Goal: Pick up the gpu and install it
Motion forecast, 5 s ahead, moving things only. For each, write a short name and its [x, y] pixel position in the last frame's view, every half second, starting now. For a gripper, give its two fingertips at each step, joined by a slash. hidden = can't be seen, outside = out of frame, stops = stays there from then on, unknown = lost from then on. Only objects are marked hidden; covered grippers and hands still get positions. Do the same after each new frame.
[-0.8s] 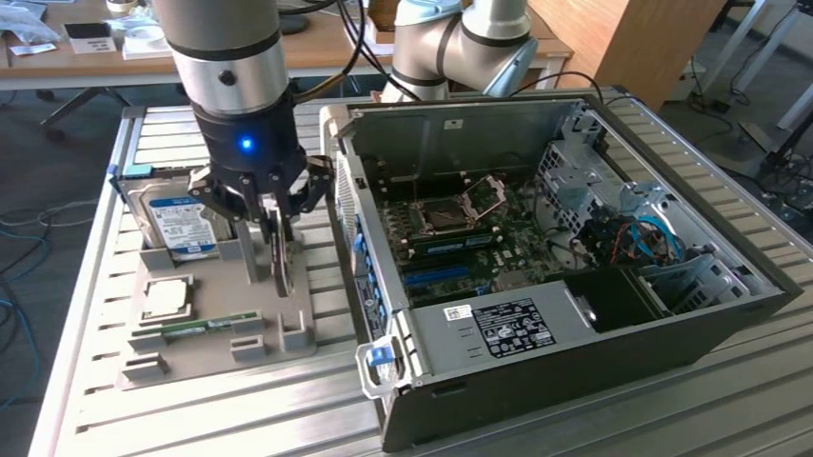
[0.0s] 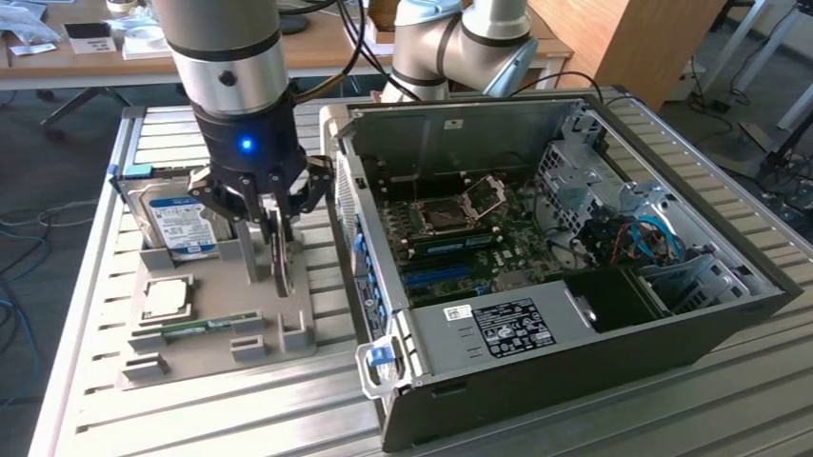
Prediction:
graphics card: [281, 246] [280, 240] [279, 235] [277, 225] [275, 213] [274, 202] [273, 199] [271, 199] [269, 199] [266, 199] [262, 199]
gripper: [289, 238]/[273, 241] [289, 238]/[273, 240] [287, 228]/[271, 230] [286, 218]/[269, 220] [284, 207]/[267, 210] [282, 197]/[265, 199] [283, 197]/[265, 199] [282, 197]/[264, 199] [278, 197]/[260, 199] [277, 197]/[260, 199] [272, 197]/[254, 198]

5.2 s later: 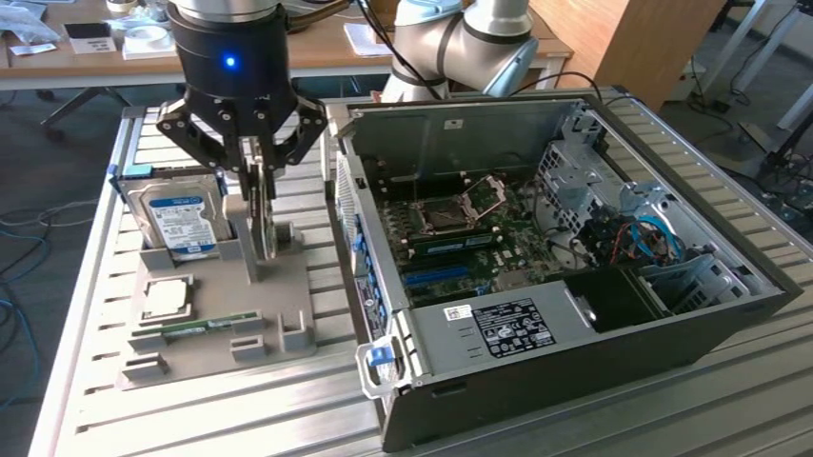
graphics card: [260, 199] [260, 199] [260, 199] [260, 199] [258, 191] [255, 179] [252, 161] [250, 147] stops
gripper: [270, 197]/[252, 198] [270, 197]/[252, 198] [270, 197]/[251, 198] [270, 197]/[251, 198] [268, 192]/[250, 193] [266, 178]/[247, 179] [263, 163]/[244, 164] [261, 150]/[241, 151] stops

